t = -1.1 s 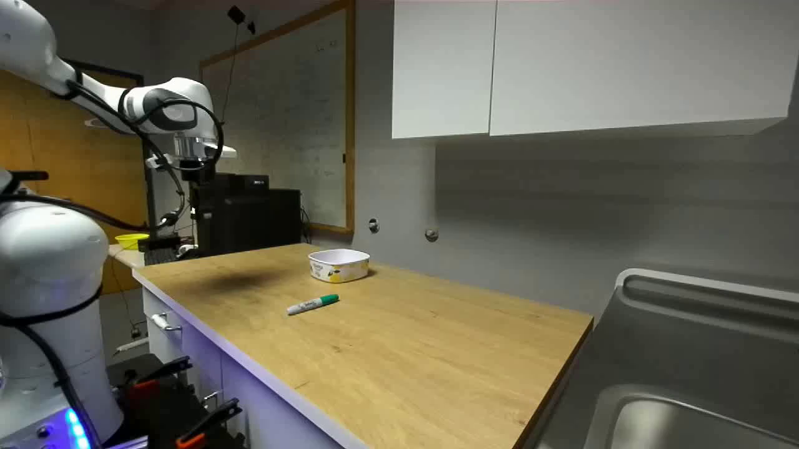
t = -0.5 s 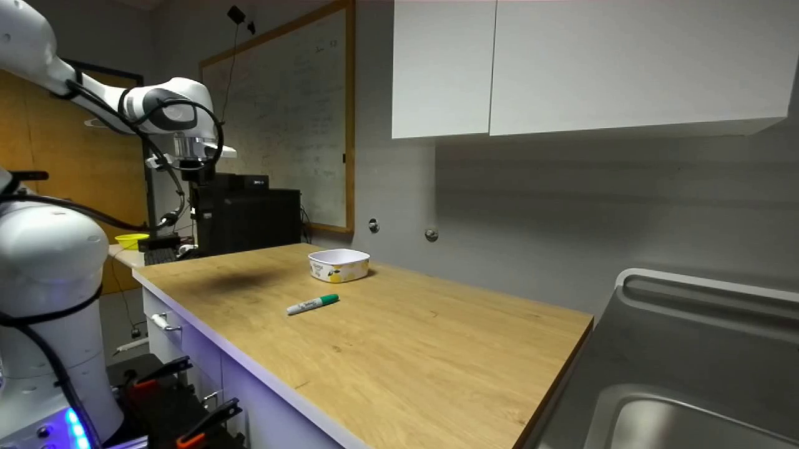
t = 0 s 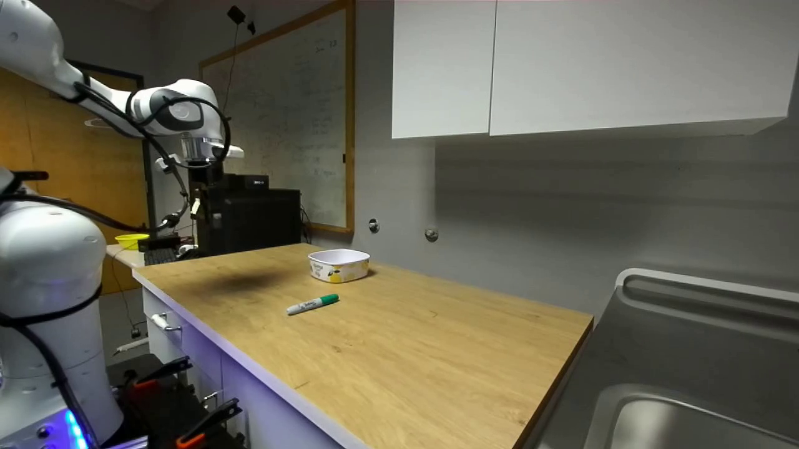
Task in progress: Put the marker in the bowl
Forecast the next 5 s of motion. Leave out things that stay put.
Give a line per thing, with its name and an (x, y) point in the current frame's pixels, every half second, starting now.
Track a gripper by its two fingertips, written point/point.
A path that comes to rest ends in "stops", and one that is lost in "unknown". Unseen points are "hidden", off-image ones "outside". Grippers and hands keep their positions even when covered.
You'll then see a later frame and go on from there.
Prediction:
green-capped marker: (312, 304) (312, 304) (312, 304) (312, 304) (312, 304) (312, 304) (312, 304) (312, 304) (310, 296) (305, 278) (288, 242)
gripper: (218, 226)/(211, 222) (253, 225)/(247, 219) (284, 248)/(277, 240) (307, 269)/(296, 264) (332, 282)/(320, 277) (323, 298)/(311, 287) (319, 306)/(308, 295) (317, 308)/(312, 302) (316, 307)/(314, 304) (309, 281)/(307, 279) (292, 241)/(290, 240)

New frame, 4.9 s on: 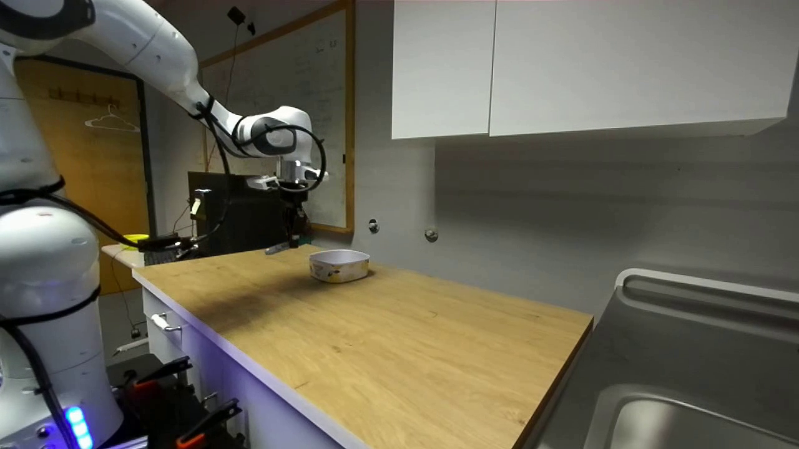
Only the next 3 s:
green-capped marker: (288, 244) (286, 225) (304, 219) (319, 231) (332, 247) (336, 259) (336, 263)
gripper: (294, 245)/(292, 244) (290, 222)/(288, 222) (308, 217)/(306, 217) (328, 222)/(325, 222) (335, 245)/(333, 245) (336, 257)/(332, 257) (337, 255)/(326, 255)

